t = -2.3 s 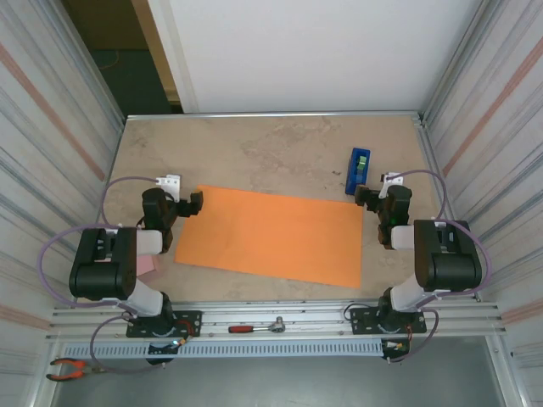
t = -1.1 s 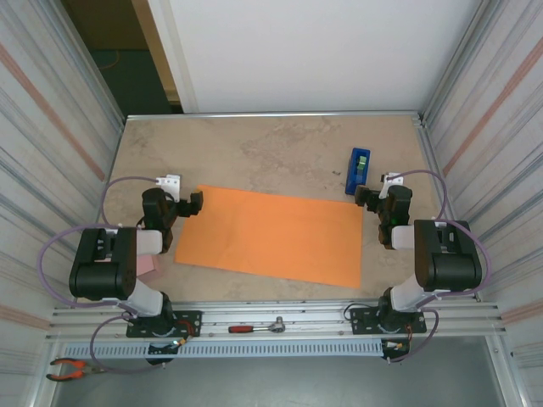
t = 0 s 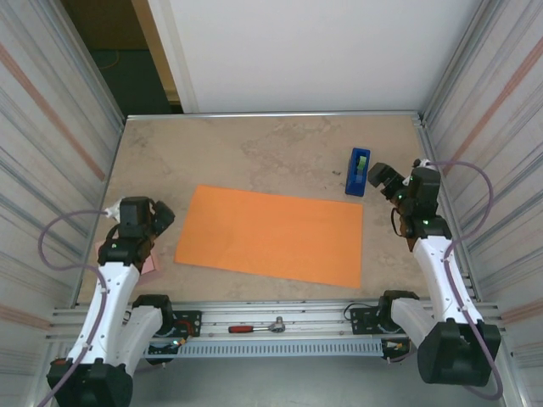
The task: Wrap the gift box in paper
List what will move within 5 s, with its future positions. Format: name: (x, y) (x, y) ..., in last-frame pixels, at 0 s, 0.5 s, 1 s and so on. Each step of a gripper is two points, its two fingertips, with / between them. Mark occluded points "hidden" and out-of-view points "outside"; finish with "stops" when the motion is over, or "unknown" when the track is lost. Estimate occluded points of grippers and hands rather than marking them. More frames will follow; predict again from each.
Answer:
pink gift box: (127, 259) (126, 245) (154, 192) (215, 157) (253, 160) (254, 161) (255, 161) (268, 163) (270, 168) (274, 184) (275, 227)
robot's left gripper: (138, 233)/(162, 211) (136, 247)/(157, 223) (151, 171)/(174, 157) (223, 130)/(248, 127) (271, 154)/(296, 155) (214, 131)/(237, 128) (233, 148)/(249, 145) (247, 162)/(261, 158) (248, 164)/(260, 161) (252, 179)/(266, 178) (253, 230)/(268, 231)
robot's right gripper: (377, 168)/(399, 185) (354, 184)/(377, 198) (354, 192)/(377, 206) (353, 198)/(376, 211) (345, 200)/(368, 215) (288, 176)/(310, 187) (263, 165)/(277, 177) (278, 157)/(290, 171) (281, 161)/(289, 169) (288, 172)/(298, 179) (287, 221)/(299, 225)

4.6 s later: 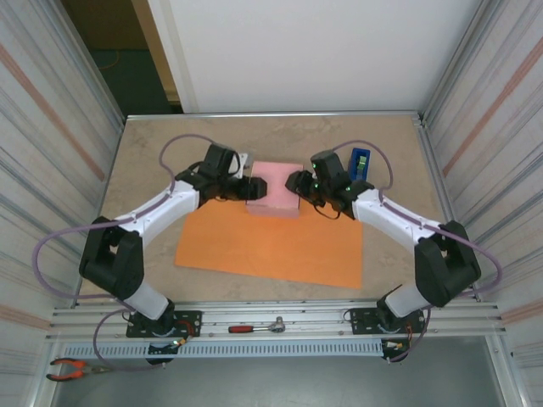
pink gift box: (275, 188) (276, 228) (281, 233) (280, 233) (275, 227) (270, 221) (265, 215) (263, 212) stops
orange wrapping paper: (273, 237) (273, 237) (274, 237) (273, 235) (267, 230) (262, 224) (256, 219) stops
robot's left gripper: (253, 191)/(267, 191) (252, 235)/(267, 236) (254, 224)/(271, 225) (233, 213)/(251, 208) (228, 219)/(245, 211) (209, 214)/(224, 202) (219, 198)/(236, 191) (232, 216)/(249, 212) (241, 221)/(254, 218) (238, 214)/(252, 212) (237, 217)/(252, 215)
robot's right gripper: (288, 184)/(298, 190) (286, 226)/(299, 230) (285, 225)/(308, 234) (331, 227)/(340, 234) (325, 234)/(326, 235) (304, 205)/(305, 205) (301, 204)/(314, 212) (282, 209)/(300, 217) (281, 209)/(288, 212) (279, 201)/(285, 204) (276, 204)/(285, 207)

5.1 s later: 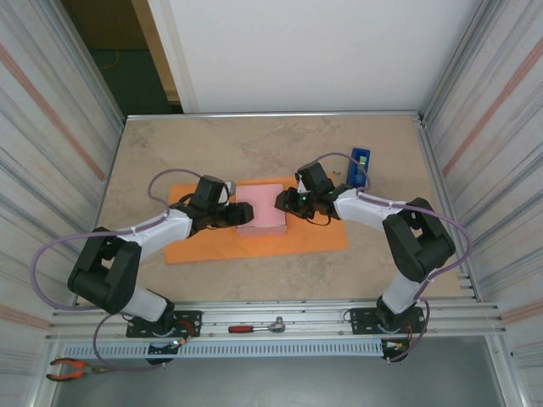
orange wrapping paper: (255, 218) (255, 218) (255, 218) (255, 218) (255, 217) (255, 217) (255, 217) (253, 216) (239, 215) stops
robot's left gripper: (237, 217)/(252, 214) (237, 217)/(252, 214) (226, 205)/(246, 202) (224, 216)/(245, 212) (224, 219)/(245, 215) (227, 219)/(248, 216) (229, 216)/(250, 212) (230, 214)/(250, 211) (242, 203)/(261, 200) (252, 203)/(273, 200) (269, 202)/(269, 202)
robot's right gripper: (277, 205)/(285, 208) (273, 206)/(286, 212) (308, 206)/(325, 217) (333, 227)/(351, 240) (329, 233)/(343, 241) (315, 224)/(330, 232) (323, 209)/(335, 215) (329, 218)/(330, 218) (285, 212)/(285, 212) (275, 222)/(275, 222) (267, 222)/(277, 222)

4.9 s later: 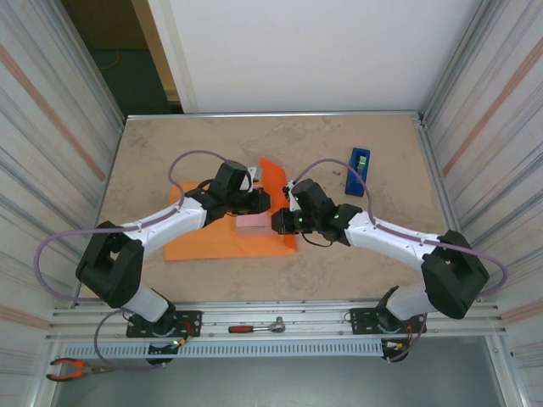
pink gift box: (260, 210) (258, 211) (257, 211) (257, 211) (258, 211) (265, 211) stops
robot's left gripper: (269, 202)/(270, 202) (254, 202)/(254, 202) (252, 206)/(252, 206) (224, 200)/(244, 197) (235, 215)/(257, 214) (243, 214)/(258, 214) (248, 215)/(260, 215) (237, 213)/(256, 211) (238, 205)/(259, 203) (244, 212)/(262, 211) (244, 213)/(259, 212)
robot's right gripper: (272, 222)/(273, 222) (284, 199)/(293, 201) (263, 210)/(264, 210) (262, 214)/(262, 214) (262, 213)/(262, 213) (280, 206)/(280, 206) (281, 209)/(282, 210) (274, 212)/(274, 212) (271, 212)/(271, 212) (270, 211)/(272, 211) (279, 206)/(282, 208)

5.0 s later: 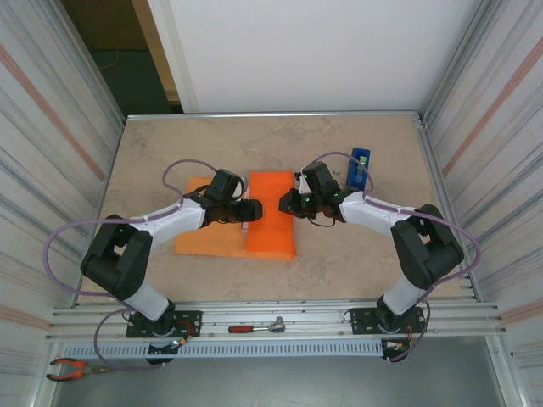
robot's left gripper: (244, 213)/(259, 212) (246, 213)/(257, 212) (250, 216)/(261, 215) (250, 216)/(261, 215) (220, 207)/(236, 203) (196, 225)/(214, 216) (240, 211)/(260, 209) (249, 215)/(264, 215) (251, 214)/(263, 214) stops
robot's right gripper: (279, 206)/(282, 207) (281, 208)/(283, 209) (282, 208)/(282, 208) (277, 206)/(277, 206) (277, 206)/(277, 206) (277, 206)/(277, 206) (277, 206)/(277, 206) (277, 206)/(277, 206) (286, 192)/(287, 192) (288, 193)/(288, 193) (281, 193)/(281, 193)

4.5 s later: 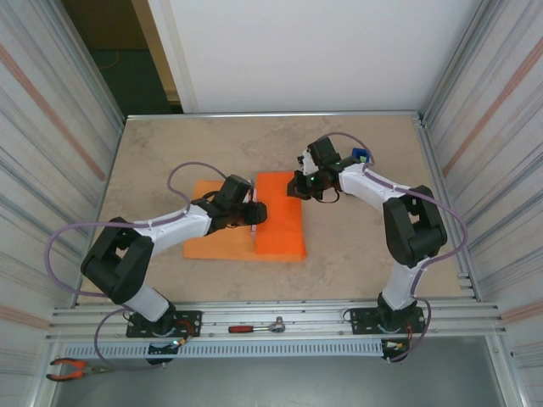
orange wrapping paper: (250, 217) (251, 217) (252, 218) (252, 218) (253, 217) (254, 216) (255, 215) (256, 214) (258, 213) (268, 211) (276, 213)
robot's left gripper: (253, 214)/(264, 214) (255, 215)/(265, 214) (253, 214)/(264, 213) (187, 221)/(204, 212) (184, 242)/(199, 231) (206, 235)/(223, 228) (203, 205)/(220, 199) (198, 214)/(206, 209) (202, 217)/(202, 217) (242, 218)/(243, 218) (281, 217)/(282, 217)

